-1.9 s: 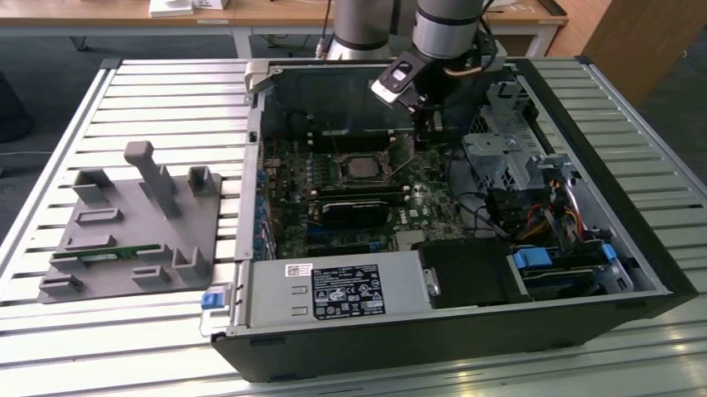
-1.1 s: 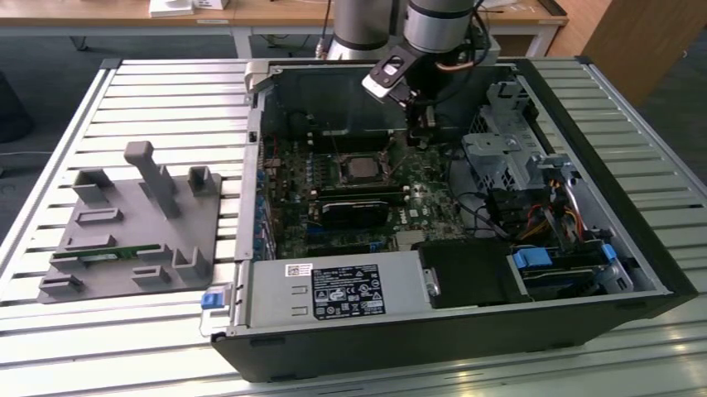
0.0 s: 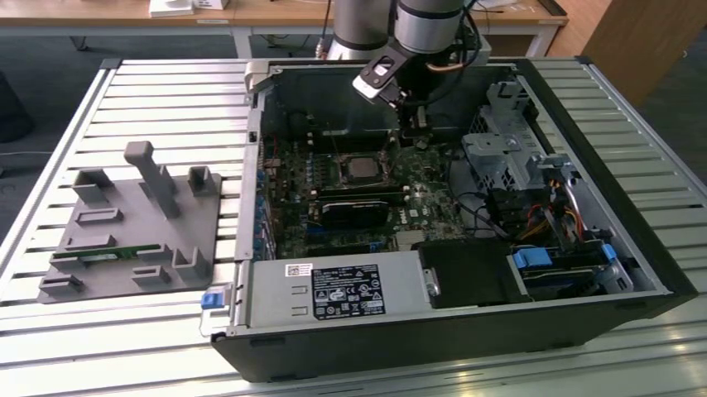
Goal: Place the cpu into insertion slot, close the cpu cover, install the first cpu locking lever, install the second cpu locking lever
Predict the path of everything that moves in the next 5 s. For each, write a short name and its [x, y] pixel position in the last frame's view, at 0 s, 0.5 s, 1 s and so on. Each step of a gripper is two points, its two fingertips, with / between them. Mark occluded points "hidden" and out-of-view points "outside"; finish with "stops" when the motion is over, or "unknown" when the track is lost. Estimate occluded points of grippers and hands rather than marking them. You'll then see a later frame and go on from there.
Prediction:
first metal CPU locking lever: [397, 161] [394, 161] [391, 161] [388, 160] [385, 161] [381, 161] [378, 163] [376, 165] [373, 168] [370, 170] [368, 173]
gripper: [404, 152]/[404, 152] [400, 153]/[400, 153] [395, 154]/[395, 154] [391, 156]/[391, 155] [389, 158]/[389, 158] [380, 160]/[380, 160] [377, 163]/[377, 163] [371, 167]/[371, 167] [365, 170]/[365, 170] [359, 172]/[359, 172] [354, 173]/[354, 173]

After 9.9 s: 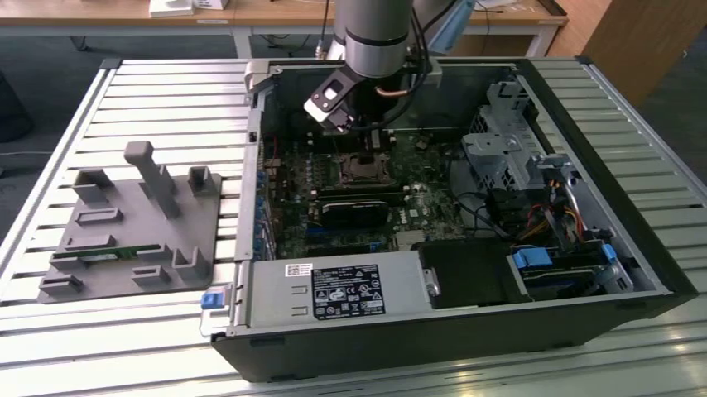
gripper: [366, 170]/[366, 169] [366, 168]/[366, 167] [367, 165]/[366, 164] [367, 160]/[367, 160] [368, 155]/[367, 155] [368, 149]/[368, 149] stops

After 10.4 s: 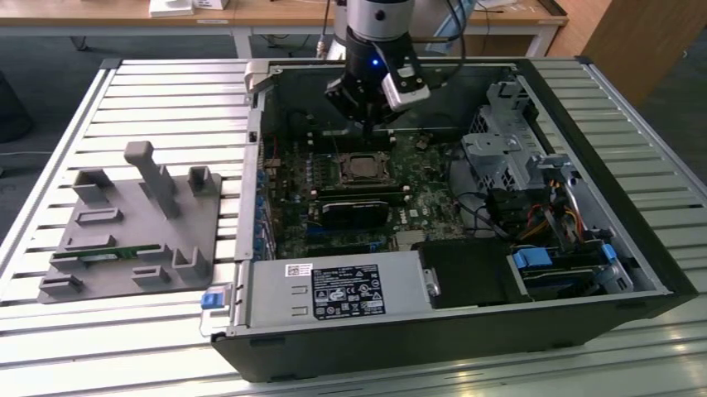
gripper: [367, 147]/[366, 146] [363, 146]/[362, 146] [357, 147]/[357, 147] [356, 147]/[355, 147] [349, 147]/[348, 147] [340, 148]/[339, 148] [332, 149]/[331, 149] [328, 148]/[327, 148] [326, 146]/[326, 146] stops

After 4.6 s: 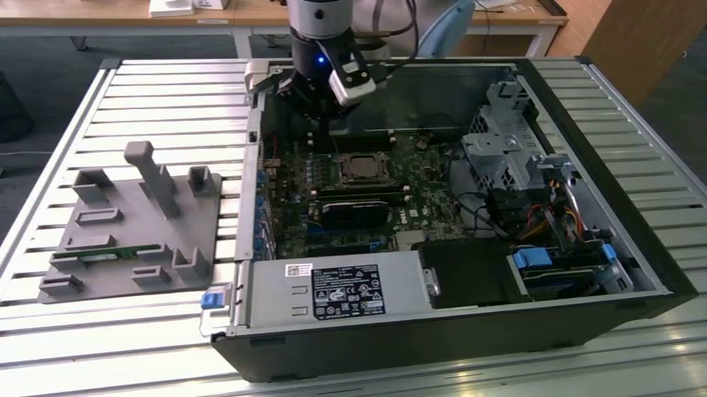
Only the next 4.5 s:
second metal CPU locking lever: [335, 142] [336, 142] [336, 141] [337, 141] [341, 141] [354, 145] stops
gripper: [325, 143]/[324, 143] [324, 141]/[324, 141] [324, 140]/[324, 140] [330, 140]/[329, 140] [335, 139]/[334, 139] [341, 139]/[341, 139] [342, 139]/[341, 139] [341, 136]/[341, 136] [342, 138]/[342, 138] [346, 140]/[346, 140]

